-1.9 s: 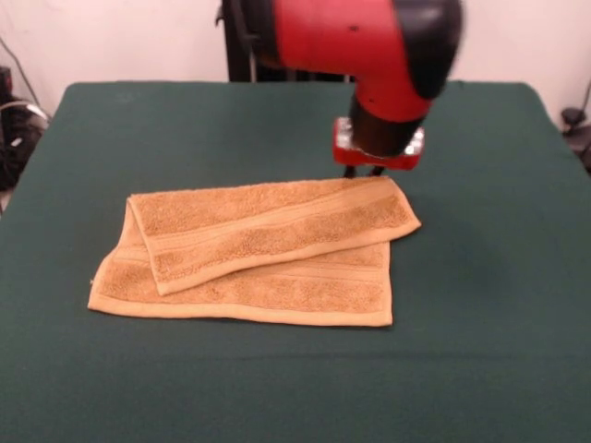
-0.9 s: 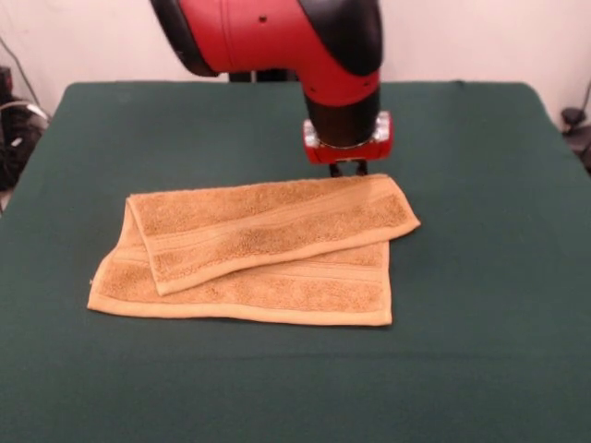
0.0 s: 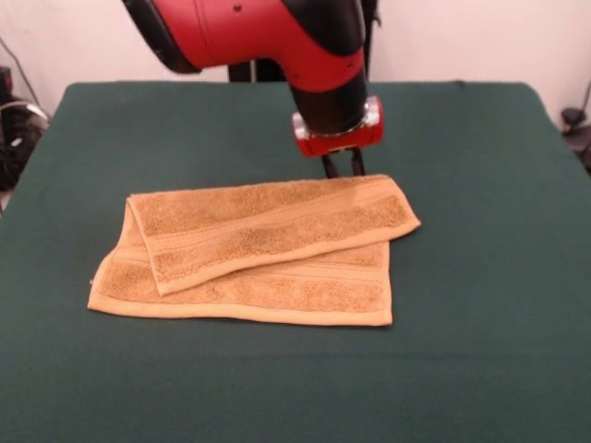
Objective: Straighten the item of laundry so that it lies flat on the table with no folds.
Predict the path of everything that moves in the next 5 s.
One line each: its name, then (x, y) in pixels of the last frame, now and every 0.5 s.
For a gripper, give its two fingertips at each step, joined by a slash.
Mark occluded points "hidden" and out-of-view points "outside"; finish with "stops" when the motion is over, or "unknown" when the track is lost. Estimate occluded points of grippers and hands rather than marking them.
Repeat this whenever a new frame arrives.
orange towel: (259, 251) (259, 251) (259, 251) (259, 251) (259, 251) (258, 251) (257, 250) (254, 251) (250, 253) (245, 254) (244, 254)
gripper: (357, 179)/(344, 181) (417, 122)/(382, 129) (522, 77)/(482, 86) (525, 177)/(488, 184) (464, 211)/(431, 215) (451, 211)/(417, 214) (449, 194)/(414, 197) (425, 200)/(390, 202) (408, 222)/(375, 226) (395, 219)/(363, 224) (393, 218)/(361, 224)

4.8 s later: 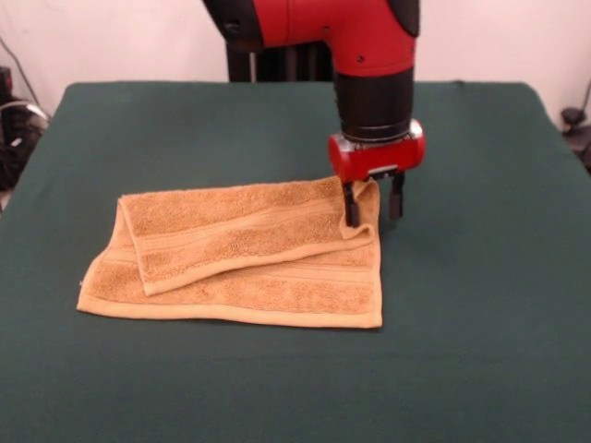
orange towel: (244, 254) (244, 254) (244, 254) (244, 254) (244, 254) (245, 254) (245, 254) (243, 253) (238, 245) (235, 239) (238, 239)
gripper: (394, 218)/(362, 224) (394, 218)/(362, 224) (394, 217)/(362, 224) (393, 216)/(361, 223) (380, 219)/(363, 223) (367, 222)/(367, 222) (367, 222)/(367, 222) (365, 221)/(365, 221) (331, 197)/(331, 197) (292, 155)/(292, 155) (287, 123)/(287, 123)

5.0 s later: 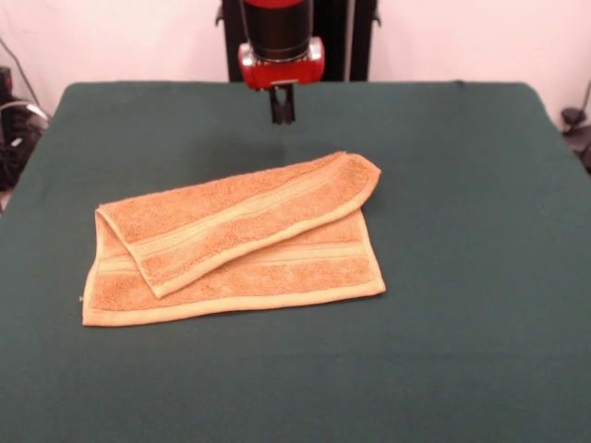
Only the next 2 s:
gripper: (287, 123)/(287, 123) (293, 113)/(293, 113) (317, 139)/(317, 139) (336, 148)/(336, 148) (336, 148)/(336, 148)

